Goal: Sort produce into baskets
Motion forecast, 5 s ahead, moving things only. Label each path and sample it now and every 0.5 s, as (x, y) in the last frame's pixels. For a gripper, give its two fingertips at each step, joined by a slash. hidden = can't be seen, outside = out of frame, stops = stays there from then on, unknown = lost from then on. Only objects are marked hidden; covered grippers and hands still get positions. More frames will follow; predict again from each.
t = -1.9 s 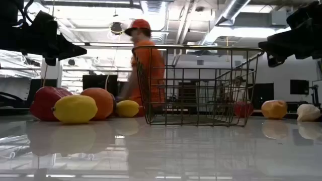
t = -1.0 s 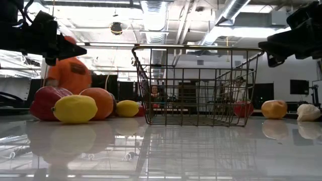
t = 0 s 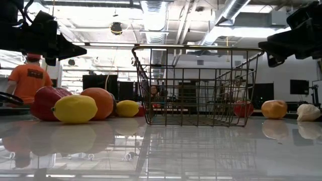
robot's left gripper: (87, 52)/(87, 52) (87, 52)/(87, 52) (87, 52)/(87, 52) (87, 52)/(87, 52) (85, 30)/(85, 30) (100, 15)/(100, 15) (100, 49)/(104, 45) (85, 74)/(93, 64) (84, 73)/(88, 62) (111, 74)/(108, 69) (103, 99)/(93, 101)
robot's right gripper: (266, 43)/(257, 50) (266, 43)/(257, 50) (266, 43)/(257, 50) (259, 47)/(252, 50) outside/(257, 12) (263, 2)/(257, 14) (240, 5)/(239, 17) (227, 0)/(228, 15) (218, 10)/(221, 23) stops

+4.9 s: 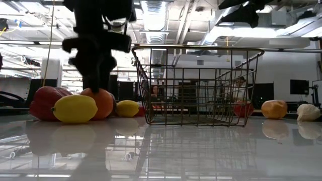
orange: (96, 104) (104, 80) (134, 51) (171, 58) (185, 103) (199, 105) stops
large yellow lemon: (75, 109) (75, 109) (75, 109) (75, 109) (75, 109) (75, 109) (76, 109) (79, 107) (119, 69) (176, 38) (200, 84)
red bell pepper: (51, 104) (47, 103) (44, 103) (44, 103) (44, 103) (44, 103) (44, 103) (42, 103) stops
robot's left gripper: (105, 94)/(97, 94) (98, 99)/(88, 101) (146, 43)/(150, 32) (174, 35)/(184, 14) (122, 41)/(126, 19) (81, 85)/(82, 73) (80, 103)/(80, 95) (79, 115)/(74, 116) (121, 68)/(123, 62) (174, 48)/(179, 38) (175, 49)/(184, 33)
robot's right gripper: (219, 9)/(222, 22) (219, 9)/(222, 22) (218, 12)/(222, 25) (218, 12)/(222, 25) (218, 13)/(222, 25) (218, 13)/(222, 26) (218, 14)/(222, 26) (218, 14)/(222, 27) (218, 14)/(222, 27) (221, 17)/(224, 30) (232, 23)/(234, 36)

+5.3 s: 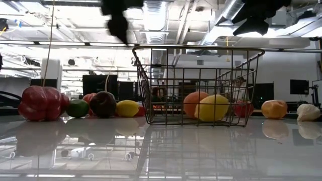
red bell pepper: (41, 103) (41, 103) (40, 103) (64, 93) (111, 76) (159, 58) hidden hidden hidden hidden hidden
robot's left gripper: (128, 49)/(128, 37) (63, 79)/(36, 75) (64, 96)/(22, 97) (69, 90)/(46, 91) (130, 47)/(129, 48) (164, 43)/(173, 40) (168, 66)/(180, 60) (150, 63)/(159, 58) (134, 66)/(142, 61) (114, 97)/(126, 94) (111, 110)/(124, 109)
robot's right gripper: (231, 24)/(233, 36) (230, 24)/(233, 36) (229, 25)/(232, 37) (229, 25)/(232, 36) (227, 23)/(231, 35) (224, 19)/(228, 31) (225, 18)/(228, 31) (223, 26)/(228, 37) (223, 31)/(230, 41) stops

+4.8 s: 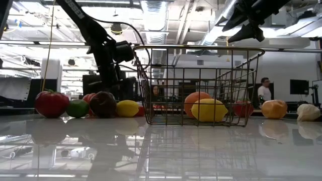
carrot: hidden hidden hidden hidden hidden hidden (128, 97) (147, 65) (160, 44) (170, 67) (177, 109)
robot's left gripper: (111, 107)/(124, 106) (113, 109)/(120, 108) (138, 63)/(139, 63) (129, 92)/(134, 91) (126, 111)/(134, 109) (125, 112)/(128, 112) (124, 98)/(127, 98) (142, 70)/(146, 67) (158, 49)/(162, 44) (168, 64)/(172, 60) (173, 64)/(181, 56)

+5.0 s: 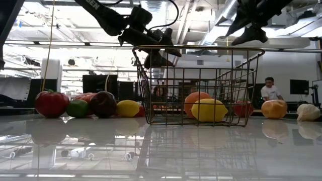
small round red fruit: (243, 109) (243, 109) (243, 109) (243, 109) (243, 109) (241, 108) (243, 86) (222, 56) (208, 47) (202, 45) (175, 92)
robot's left gripper: (173, 64)/(181, 56) (164, 49)/(171, 41) (153, 38)/(160, 31) (142, 42)/(148, 36) (139, 43)/(145, 37) (138, 43)/(145, 38) (140, 40)/(147, 34) (140, 40)/(147, 33) stops
robot's right gripper: (225, 37)/(232, 47) (242, 71)/(248, 74) (248, 94)/(251, 95) (241, 100)/(243, 99) (241, 106)/(243, 106) (241, 109)/(242, 108) (243, 86)/(247, 87) (227, 52)/(226, 61) (207, 47)/(208, 48) (202, 38)/(202, 49) (234, 54)/(233, 62)

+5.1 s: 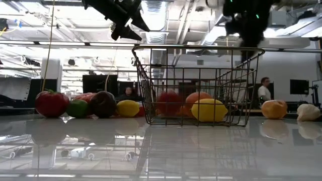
small round red fruit: (169, 104) (177, 106) stops
tan potato: (274, 109) (274, 109) (275, 109) (281, 110) (249, 83) (216, 43) (201, 29) (205, 60) hidden hidden hidden
robot's right gripper: (243, 62)/(243, 69) (267, 92)/(265, 93) (277, 107)/(267, 105) (281, 109)/(271, 107) (242, 75)/(242, 79) (200, 13)/(200, 34) (197, 15)/(197, 36) (198, 53)/(206, 58) (213, 57)/(222, 64) (277, 76)/(275, 82) (304, 94)/(292, 93)

